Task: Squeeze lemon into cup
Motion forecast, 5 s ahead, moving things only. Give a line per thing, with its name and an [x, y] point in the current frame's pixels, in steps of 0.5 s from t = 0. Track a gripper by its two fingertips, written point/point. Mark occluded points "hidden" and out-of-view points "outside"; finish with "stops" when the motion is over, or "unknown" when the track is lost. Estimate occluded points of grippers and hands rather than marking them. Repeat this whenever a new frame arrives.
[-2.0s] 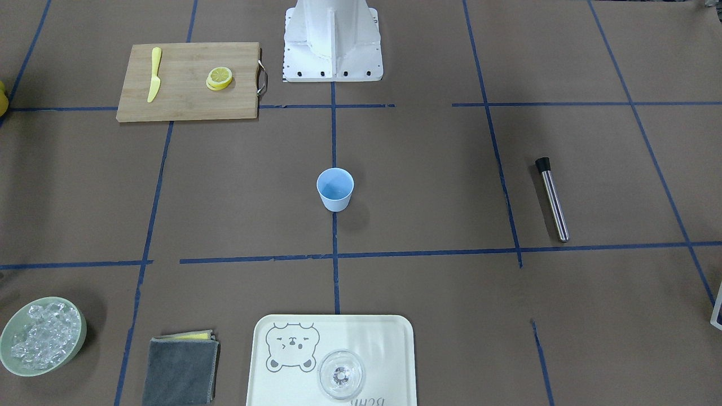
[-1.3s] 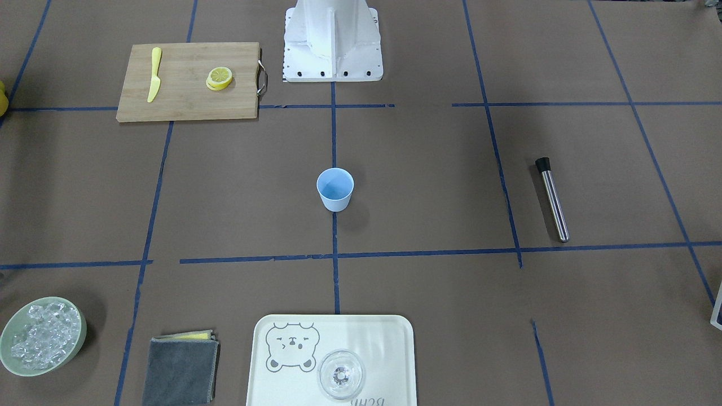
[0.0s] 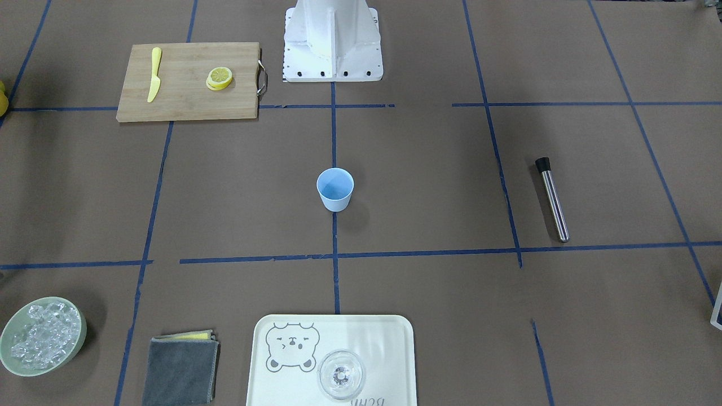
robot's left gripper: outside outside outside outside outside outside outside outside outside outside/[720, 121] outside/[717, 117]
robot's right gripper: outside [57, 132]/[15, 139] [168, 105]/[130, 108] [217, 76]/[184, 74] [226, 67]/[196, 60] [245, 70]/[215, 61] [240, 79]/[210, 68] [236, 85]/[206, 74] [235, 86]/[208, 75] [230, 83]/[212, 76] [223, 78]/[214, 74]

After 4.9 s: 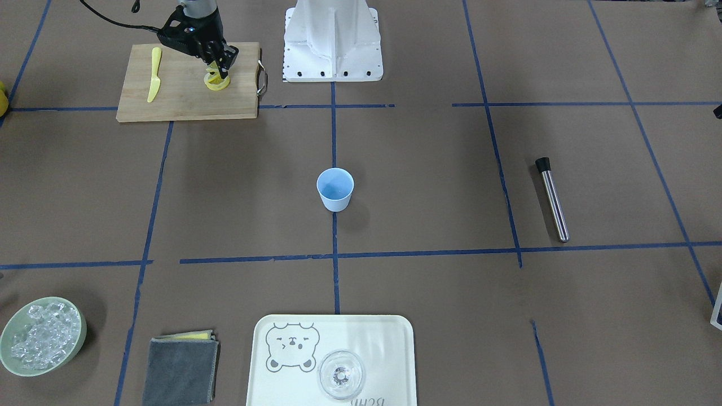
lemon slice: [213, 69] [212, 67] [211, 64] [210, 60] [218, 60] [247, 73] [275, 99] [303, 136] [323, 164] stops
robot's right gripper: [223, 78]/[214, 74] [222, 77]/[213, 74] [220, 77]/[214, 74] [218, 75]/[211, 73] [224, 69]/[218, 67] [258, 78]/[252, 76] [286, 106]/[280, 103] [316, 151]/[310, 148] [336, 176]/[326, 171] stops

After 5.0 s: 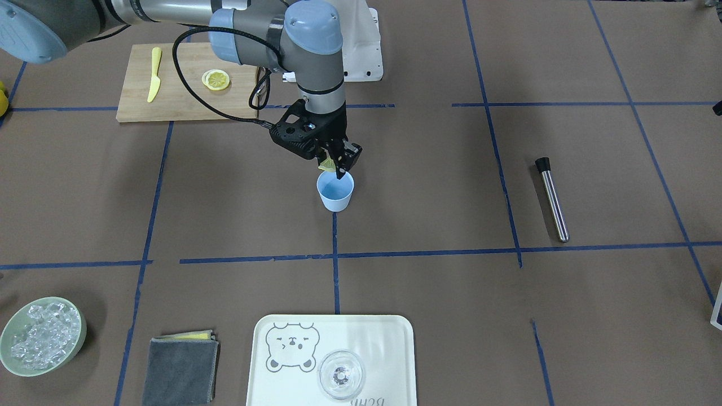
lemon slice: [327, 165] [329, 171] [331, 177] [333, 184] [334, 192] stops
robot's left gripper: outside/[717, 114] outside/[719, 113] outside/[719, 113] outside/[719, 112] outside/[720, 113] outside outside outside outside [690, 177]/[649, 173] [602, 200]/[564, 198]
robot's right gripper: [339, 175]/[323, 167] [342, 183]/[326, 175] [343, 187]/[324, 177] [347, 188]/[320, 174] [329, 180]/[296, 163] [238, 163]/[202, 151] [158, 164]/[116, 157] [79, 165]/[31, 161] [0, 157]/outside outside outside

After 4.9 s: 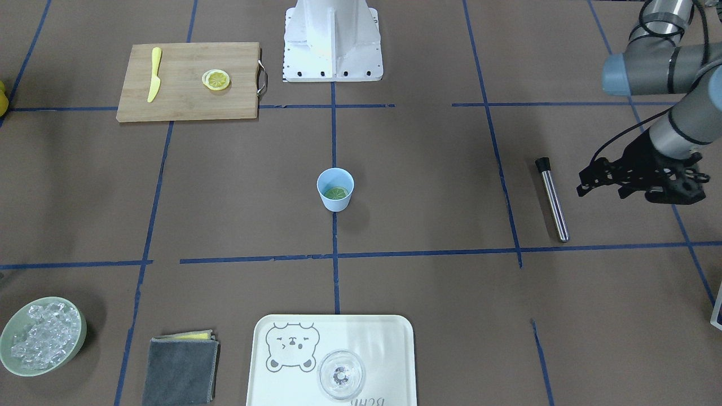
steel muddler with black tip: [553, 198] [553, 198] [553, 198] [553, 198] [553, 198] [554, 198] [554, 198] [554, 198] [548, 192] [503, 172] [456, 152]
robot's left gripper: [620, 196]/[581, 194] [577, 209]/[541, 209] [569, 211]/[538, 210] [569, 213]/[543, 213] [566, 214]/[548, 214] [565, 215]/[548, 215] [564, 215]/[547, 215] [562, 216]/[550, 216] [555, 209]/[543, 208] [551, 184]/[538, 182] [510, 168]/[494, 164]

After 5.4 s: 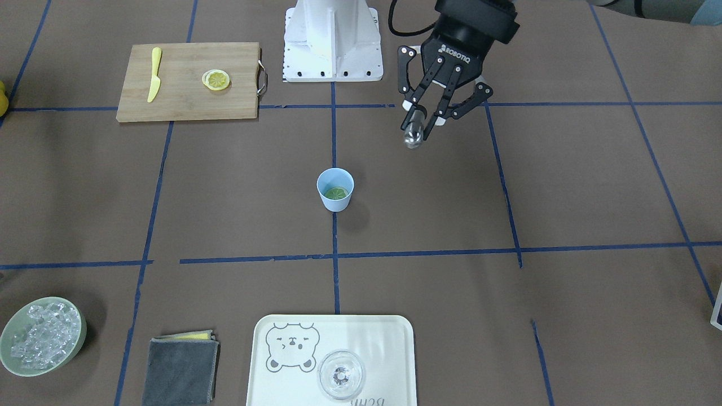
steel muddler with black tip: [414, 134] [393, 138] [373, 142] [360, 148] [352, 154] [344, 160] [343, 167] [342, 174] [339, 170] [327, 133] [336, 115]
robot's left gripper: [421, 136]/[404, 128] [366, 130]/[349, 119] [371, 143]/[357, 134] [373, 144]/[358, 138] [354, 151]/[340, 145] [349, 159]/[334, 153] [346, 169]/[332, 164] [348, 179]/[334, 175] [346, 180]/[333, 175] [328, 143]/[314, 137] [327, 98]/[311, 90]

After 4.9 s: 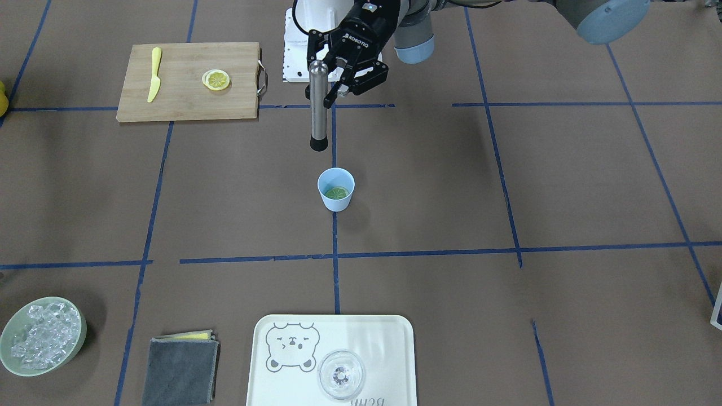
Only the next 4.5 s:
steel muddler with black tip: [318, 105] [389, 146] [461, 187] [546, 225] [585, 226] [583, 199] [580, 172] [573, 172] [566, 173] [563, 174]
robot's left gripper: [323, 101]/[307, 93] [359, 118]/[341, 111] [460, 179]/[440, 174] [561, 238]/[542, 231] [599, 218]/[583, 215] [589, 187]/[576, 186] [588, 189]/[576, 189] [579, 190]/[568, 190] [570, 191]/[558, 191] [569, 191]/[558, 191]

